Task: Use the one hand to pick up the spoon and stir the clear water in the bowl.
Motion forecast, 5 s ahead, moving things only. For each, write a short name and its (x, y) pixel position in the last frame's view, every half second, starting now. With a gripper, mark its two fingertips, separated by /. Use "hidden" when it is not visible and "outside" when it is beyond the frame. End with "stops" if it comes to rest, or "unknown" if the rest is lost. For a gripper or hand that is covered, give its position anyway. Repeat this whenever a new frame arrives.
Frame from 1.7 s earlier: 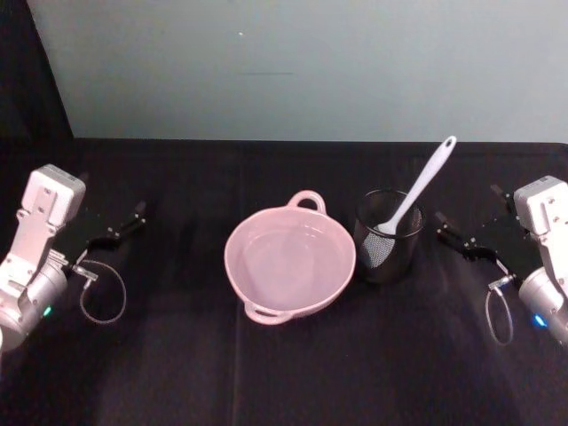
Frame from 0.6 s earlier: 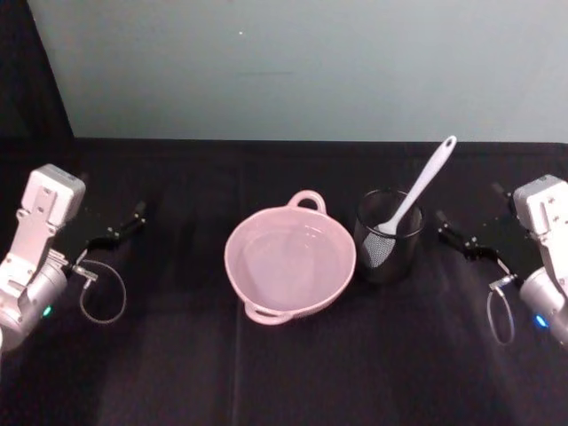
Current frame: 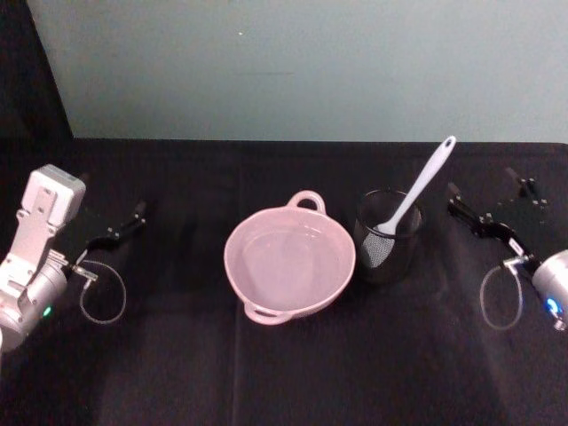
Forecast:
white spoon: (406, 205) (406, 205) (406, 205) (405, 203) (403, 187) (402, 163) (400, 140) (400, 129) (392, 131) (340, 144) (275, 181)
robot's right gripper: (448, 189)/(502, 174) (421, 157)/(462, 158) (424, 144)/(449, 153) (432, 145)/(442, 148) (427, 133)/(432, 133) (410, 99)/(416, 97) (405, 66)/(411, 63) (405, 58)/(412, 55) (406, 59)/(412, 56) (320, 72)/(326, 69) (258, 122)/(263, 118)

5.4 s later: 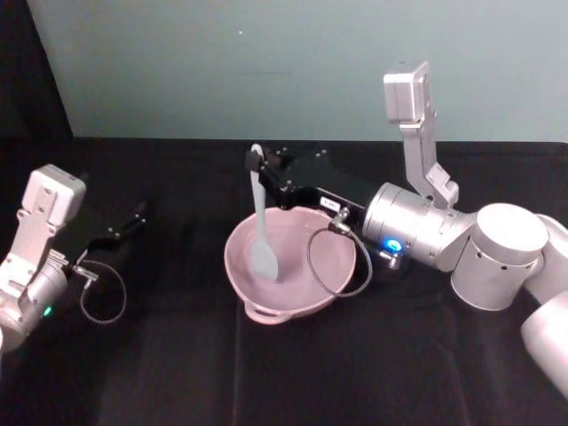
white spoon: (261, 217) (260, 198) (303, 186) (283, 190) (264, 195) (268, 193) (298, 196) (288, 209) (257, 202) (279, 186) (313, 197)
robot's right gripper: (249, 159)/(254, 155) (246, 141)/(251, 137) (289, 130)/(295, 127) (288, 157)/(293, 154) (238, 153)/(243, 149) (250, 129)/(255, 126) (298, 132)/(304, 129) (283, 158)/(288, 154) (240, 141)/(246, 138) (271, 122)/(276, 119) (314, 138)/(319, 135)

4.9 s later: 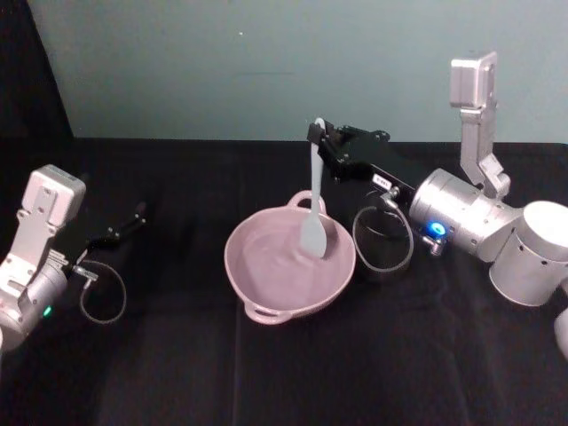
white spoon: (315, 193) (297, 208) (259, 204) (276, 185) (308, 199) (302, 209) (284, 199) (278, 193) (307, 209) (280, 223) (260, 204)
robot's right gripper: (310, 130)/(315, 127) (293, 150)/(298, 147) (242, 144)/(247, 140) (266, 125)/(271, 122) (310, 138)/(315, 135) (283, 161)/(288, 158) (242, 150)/(247, 146) (266, 131)/(271, 128) (303, 148)/(308, 145) (265, 168)/(270, 165) (248, 144)/(253, 141)

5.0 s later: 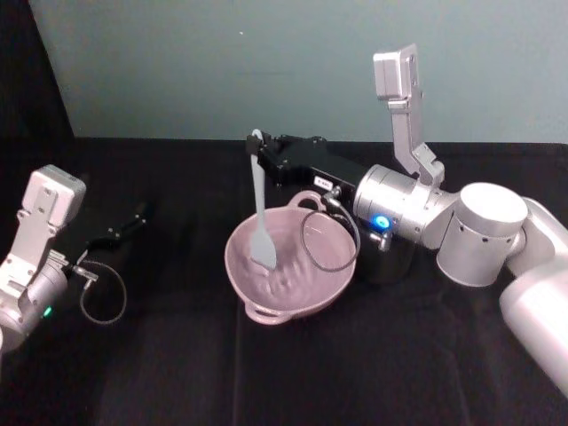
white spoon: (260, 204) (296, 190) (306, 216) (271, 215) (273, 203) (304, 204) (299, 214) (281, 216) (313, 167) (366, 142) (405, 158)
robot's right gripper: (248, 144)/(253, 141) (289, 130)/(294, 128) (300, 155)/(305, 152) (252, 161)/(257, 157) (256, 139)/(261, 136) (304, 136)/(309, 133) (290, 167)/(295, 163) (259, 159)/(264, 155) (300, 96)/(306, 92) (369, 67)/(375, 64) (417, 86)/(423, 84)

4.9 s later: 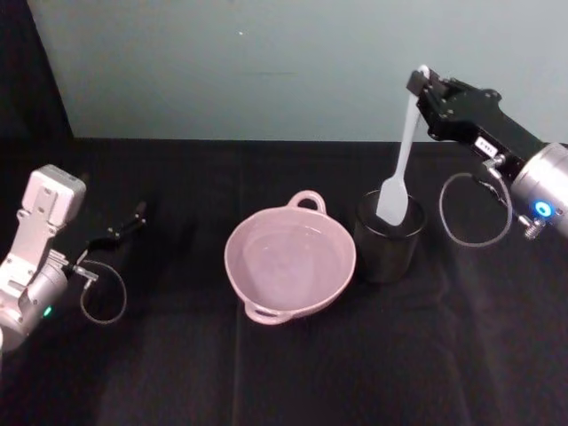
white spoon: (405, 151) (407, 185) (409, 197) (411, 209) stops
robot's right gripper: (413, 81)/(419, 79) (428, 117)/(433, 117) (439, 139)/(443, 139) (445, 147)/(449, 149) (438, 154)/(452, 160) (420, 173)/(446, 181) (450, 204)/(489, 208) (467, 227)/(517, 217) (445, 206)/(493, 188) (439, 206)/(487, 188) (439, 205)/(487, 188)

